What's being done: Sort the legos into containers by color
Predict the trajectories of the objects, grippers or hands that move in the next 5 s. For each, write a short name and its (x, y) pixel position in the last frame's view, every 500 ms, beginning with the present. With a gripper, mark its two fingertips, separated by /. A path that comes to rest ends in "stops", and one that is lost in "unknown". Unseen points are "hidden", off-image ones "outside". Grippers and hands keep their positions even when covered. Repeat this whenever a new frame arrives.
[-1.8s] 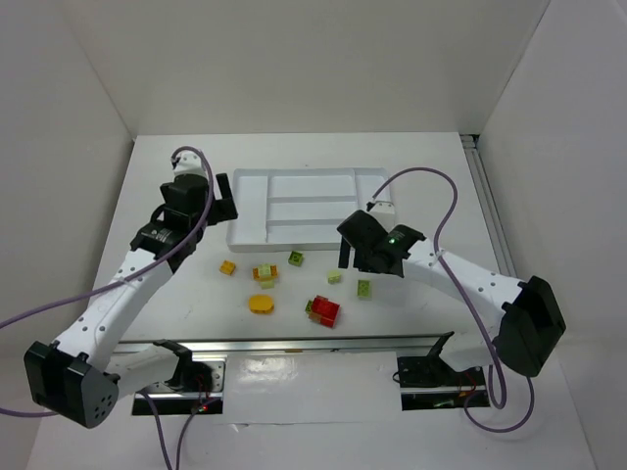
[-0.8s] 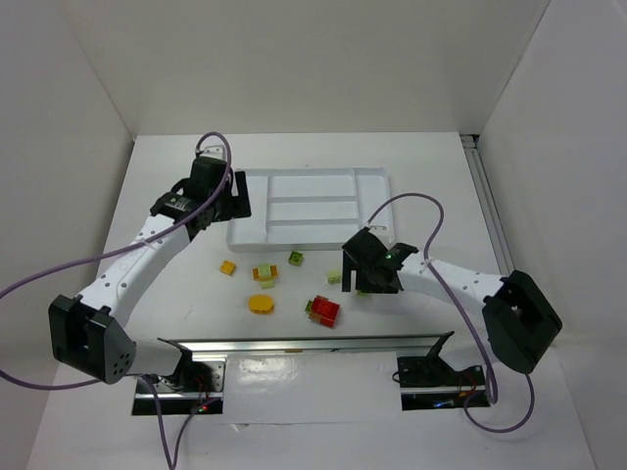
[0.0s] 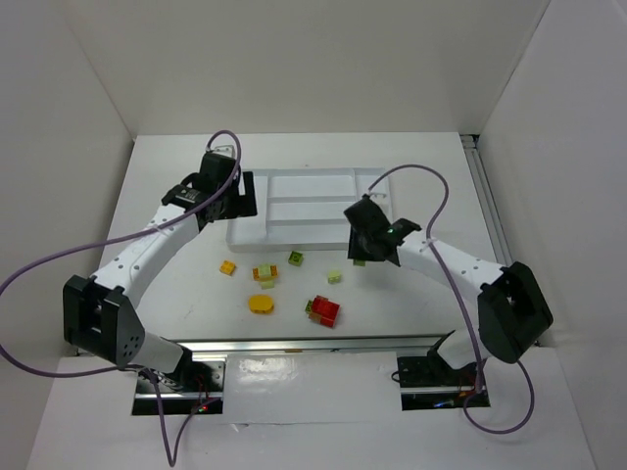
lime rectangular brick: (360, 258) (371, 199) hidden (367, 198) (367, 198) (369, 197) stops
small lime brick: (334, 277) (334, 277) (334, 277) (334, 277) hidden hidden (382, 211) stops
small orange brick: (227, 267) (227, 267) (227, 267) (227, 267) (227, 267) (227, 267) (227, 267) (227, 267) (227, 268) (226, 256) (243, 222)
robot's left gripper: (219, 210)/(252, 208) (230, 217)/(262, 217) (228, 217)/(260, 216) (230, 211)/(262, 211) (231, 211)/(263, 211) (231, 245)/(263, 243) (208, 271)/(234, 260) (214, 277)/(236, 263) (220, 272)/(236, 262) (217, 270)/(228, 264) (238, 198)/(251, 192)
robot's right gripper: (355, 252)/(367, 253) (368, 187)/(386, 191) (355, 205)/(376, 207) (318, 274)/(348, 266) (328, 276)/(340, 273) (369, 199)/(381, 200) (363, 190)/(392, 195) (369, 185)/(400, 192) (371, 196)/(402, 202) (372, 202)/(403, 208) (376, 204)/(408, 211)

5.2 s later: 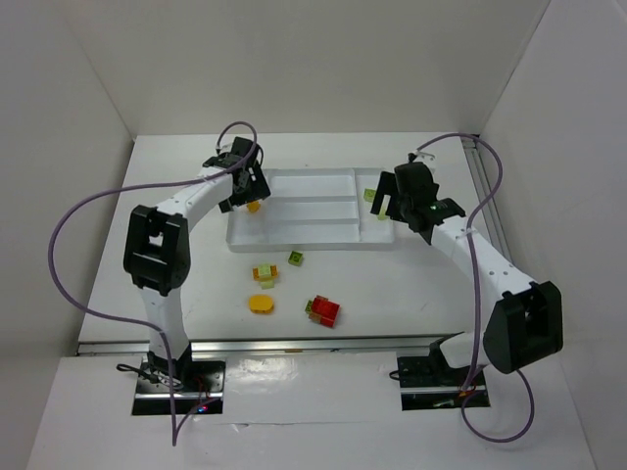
orange oval brick: (261, 304) (261, 304) (261, 304) (261, 304) hidden hidden (247, 229) stops
robot's left gripper: (233, 208)/(261, 198) (246, 252)/(277, 250) (243, 301)/(275, 302) (248, 305)/(272, 306) (251, 292)/(276, 292) (250, 228)/(273, 223) (238, 224)/(267, 216) (225, 180)/(257, 168) stops
robot's right gripper: (378, 205)/(410, 212) (381, 215)/(413, 223) (380, 217)/(412, 224) (379, 220)/(411, 228) (379, 220)/(411, 227) (378, 220)/(411, 227) (322, 244)/(353, 246) (281, 252)/(310, 252) (277, 254)/(302, 254) (286, 262)/(312, 261) (293, 260)/(308, 259)

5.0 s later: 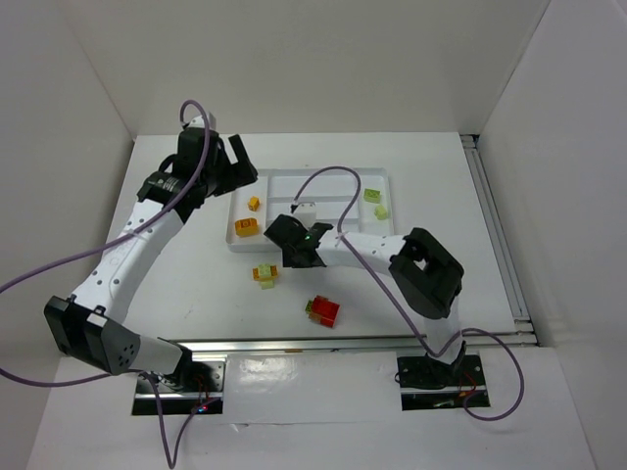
long orange brick: (265, 273) (265, 273) (265, 273) (265, 273) (265, 273) (268, 273) (270, 271) (297, 205) (311, 201) stops
lime rectangular brick: (266, 280) (266, 280) (266, 280) (266, 280) (266, 280) (269, 280) (271, 278) (295, 211) (318, 208) stops
small lime brick: (265, 270) (265, 270) (265, 270) (265, 270) (265, 270) (268, 271) (269, 269) (291, 203) (303, 198) stops
robot's left gripper: (223, 182)/(254, 171) (219, 238)/(250, 229) (237, 266)/(268, 261) (249, 279)/(275, 276) (254, 270)/(275, 266) (262, 270)/(273, 268) (264, 268)/(275, 266) (283, 200)/(293, 201) (300, 197)/(302, 198) stops
robot's right gripper: (293, 259)/(308, 259) (321, 195)/(336, 197) (322, 177)/(345, 181) (333, 170)/(362, 176) (341, 162)/(371, 169) (341, 165)/(371, 172) (347, 186)/(376, 192) (347, 209)/(371, 212) (337, 209)/(349, 204) (323, 218)/(329, 211) (316, 215)/(317, 212)

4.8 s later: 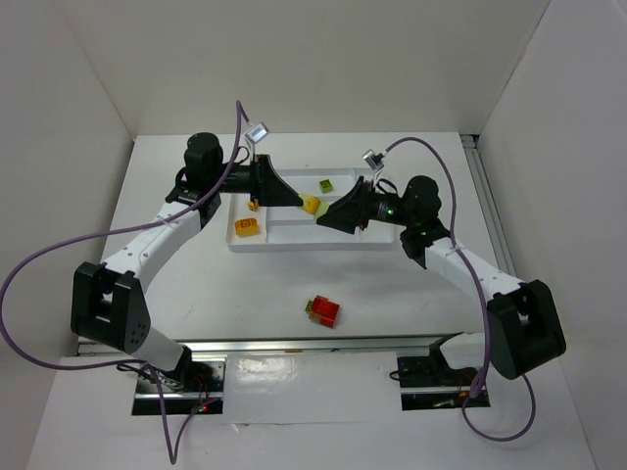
long orange brick: (312, 205) (310, 204) (302, 199) (302, 205) (301, 207) (301, 208) (301, 208) (301, 207) (300, 207) (272, 191) (247, 185)
lime rectangular brick: (321, 211) (320, 210) (339, 203) hidden (378, 223) (378, 223) (378, 223) (378, 223) (378, 223) (378, 223) hidden
small lime brick: (304, 200) (302, 200) (294, 196) (293, 206) (292, 209) (292, 210) (292, 210) (291, 208) (285, 203) (241, 184) (227, 185)
robot's left gripper: (302, 200)/(302, 202) (299, 199)/(300, 201) (291, 195)/(293, 195) (289, 204)/(296, 203) (287, 207)/(295, 206) (288, 206)/(296, 205) (287, 207)/(295, 206) (287, 206)/(295, 205) (279, 203)/(287, 202) (233, 182)/(243, 179) (213, 191)/(224, 187)
robot's right gripper: (317, 219)/(321, 211) (316, 214)/(318, 211) (332, 210)/(339, 211) (369, 214)/(380, 217) (358, 195)/(383, 202) (305, 205)/(323, 207) (296, 207)/(307, 208) (299, 207)/(303, 207) (303, 209)/(307, 210) (278, 195)/(283, 196) (240, 181)/(256, 183)

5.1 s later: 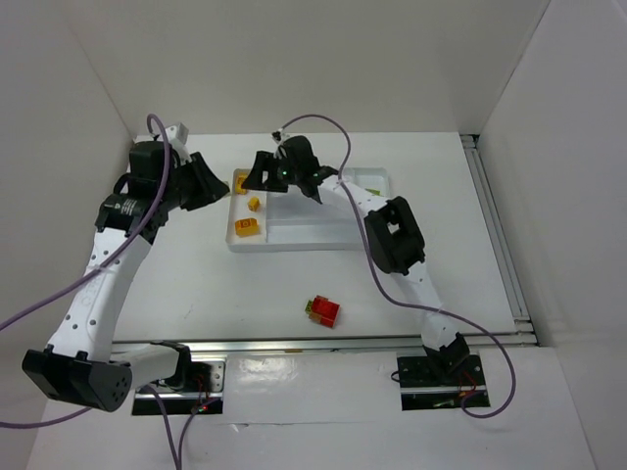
small lime brick: (226, 188) (303, 207) (368, 216) hidden hidden hidden (368, 235) hidden hidden hidden hidden
red brick cluster: (324, 311) (324, 311) (324, 311) (324, 311) (324, 311) (324, 311) (325, 306) (326, 292) (327, 277) (333, 252) (337, 248)
green rounded brick: (311, 307) (311, 307) (311, 307) (311, 307) (311, 307) (311, 307) (311, 302) (313, 285) (315, 268) (322, 241) (323, 238)
robot's left gripper: (215, 191)/(226, 188) (290, 215)/(300, 215) (368, 210)/(377, 212) (360, 201)/(384, 204) (313, 180)/(336, 183) (257, 195)/(281, 194) (251, 191)/(276, 191) (249, 190)/(274, 190) (250, 192)/(274, 192) (264, 215)/(286, 211) (295, 240)/(306, 240)
robot's right gripper: (244, 186)/(261, 188) (364, 168)/(387, 177) (436, 199)/(459, 220) (447, 211)/(471, 233) (386, 241)/(413, 249) (319, 299)/(344, 283) (314, 309)/(334, 292) (319, 308)/(331, 297) (321, 305)/(330, 297) (332, 235)/(342, 232) (341, 236)/(346, 236)

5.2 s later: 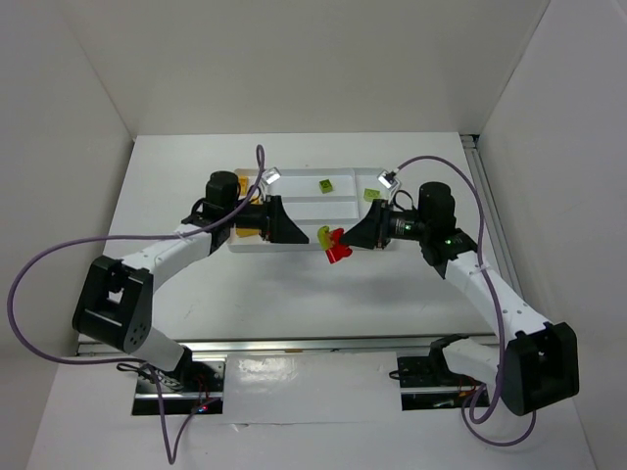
red brick cluster: (338, 246) (338, 249) (337, 251) (347, 247) (362, 239) (367, 242) (361, 247) (354, 253) (347, 259) (342, 264) (343, 263)
green rounded brick: (323, 237) (323, 241) (322, 245) (314, 235) (303, 192) (301, 182) hidden hidden hidden (303, 186) (303, 186)
robot's left gripper: (302, 236)/(309, 240) (326, 245)/(323, 255) (326, 248)/(325, 251) (320, 251)/(320, 253) (302, 187)/(309, 184) (297, 180)/(305, 177) (287, 190)/(307, 184) (313, 235)/(322, 239) (307, 230)/(317, 237) (311, 250)/(324, 251) (320, 258)/(331, 253)
robot's right gripper: (339, 238)/(343, 237) (339, 243)/(341, 241) (335, 248)/(337, 245) (349, 237)/(354, 236) (364, 232)/(372, 232) (368, 238)/(377, 239) (364, 240)/(373, 241) (347, 238)/(352, 238) (341, 247)/(348, 246) (341, 257)/(351, 256) (340, 258)/(350, 256)

